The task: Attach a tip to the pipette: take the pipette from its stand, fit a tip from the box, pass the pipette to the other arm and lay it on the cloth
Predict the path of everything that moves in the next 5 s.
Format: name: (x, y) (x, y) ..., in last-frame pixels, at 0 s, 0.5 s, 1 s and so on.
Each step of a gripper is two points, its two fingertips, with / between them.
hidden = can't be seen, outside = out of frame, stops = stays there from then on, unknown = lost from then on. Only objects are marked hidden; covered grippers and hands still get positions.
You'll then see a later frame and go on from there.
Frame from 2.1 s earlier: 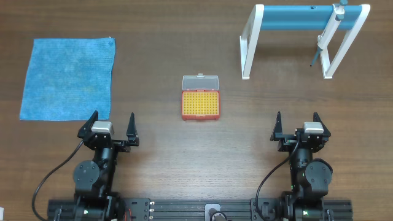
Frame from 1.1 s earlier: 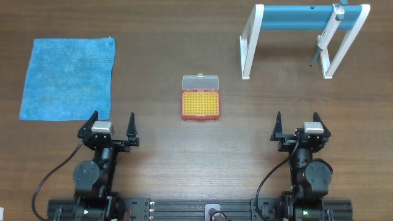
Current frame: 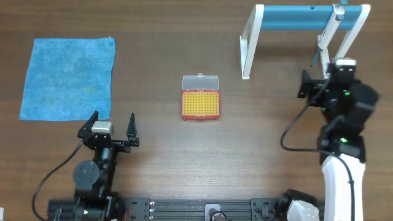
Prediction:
white and blue pipette: (330, 31) (330, 31) (330, 31) (330, 31) (330, 31) (331, 31) (330, 20) (244, 37) (188, 64) (188, 80) (191, 79)
right gripper: (305, 70)/(336, 69) (308, 57)/(338, 55) (311, 43)/(340, 40) (315, 34)/(340, 32) (319, 34)/(337, 32) (322, 33)/(334, 33) (320, 22)/(333, 22) (236, 45)/(245, 40) (183, 74)/(187, 66) (184, 87)/(188, 79) (186, 87)/(190, 80)

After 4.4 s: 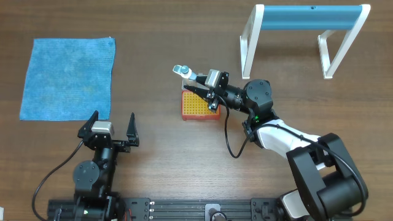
white and blue pipette: (188, 80) (190, 79) (193, 78) (195, 77) (196, 77) (196, 77) (195, 78) stops

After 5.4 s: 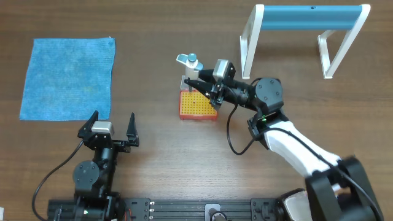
white and blue pipette: (192, 71) (202, 68) (196, 88) (196, 90) (195, 92) (195, 93) (193, 93) (187, 95) (183, 98) (180, 98) (168, 89)
yellow pipette tip: (190, 94) (196, 91) (195, 120) (195, 128) (196, 136) (196, 139) (195, 138) (189, 138) (185, 141) (183, 145) (179, 141)
left gripper: (96, 110)/(133, 112) (96, 110)/(133, 112) (96, 110)/(133, 112) (94, 107)/(129, 116) (92, 104)/(126, 120) (118, 90)/(143, 108) (168, 83)/(174, 108) (188, 85)/(187, 116) (187, 88)/(189, 107) (184, 86)/(187, 92) (168, 71)/(172, 76)
right gripper: (184, 81)/(189, 74) (193, 80)/(198, 72) (189, 103)/(193, 93) (189, 105)/(193, 95) (189, 107)/(193, 97) (189, 107)/(193, 98) (188, 107)/(191, 98) (182, 109)/(186, 99) (178, 112)/(181, 103) (184, 112)/(185, 95) (214, 105)/(209, 81)

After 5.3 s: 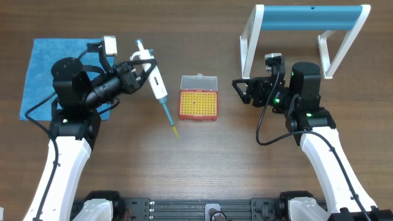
white and blue pipette: (155, 79) (105, 87) (67, 83) (69, 70) (85, 64) (90, 69) stops
yellow pipette tip: (176, 132) (135, 139) (91, 139) (79, 121) (84, 108) (88, 109) stops
left gripper: (149, 59)/(156, 62) (97, 64)/(105, 66) (57, 56)/(69, 56) (62, 45)/(75, 44) (80, 44)/(91, 44) (80, 46)/(93, 46) (54, 23)/(80, 22) (46, 41)/(80, 40) (58, 111)/(96, 111) (52, 132)/(97, 136) (55, 127)/(100, 132)
right gripper: (243, 101)/(233, 82) (253, 101)/(247, 80) (248, 104)/(243, 82) (242, 106)/(237, 86) (239, 107)/(235, 90) (240, 105)/(236, 88) (244, 104)/(238, 82) (260, 109)/(268, 91) (284, 120)/(319, 115) (271, 113)/(301, 111) (273, 113)/(303, 111)

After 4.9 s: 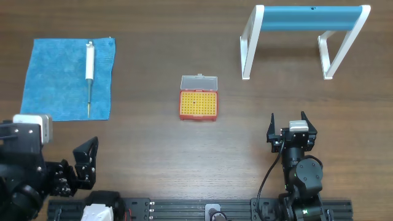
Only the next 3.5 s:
left gripper: (52, 132)/(97, 136) (67, 107)/(112, 112) (80, 96)/(122, 101) (88, 106)/(126, 108) (91, 111)/(127, 110) stops

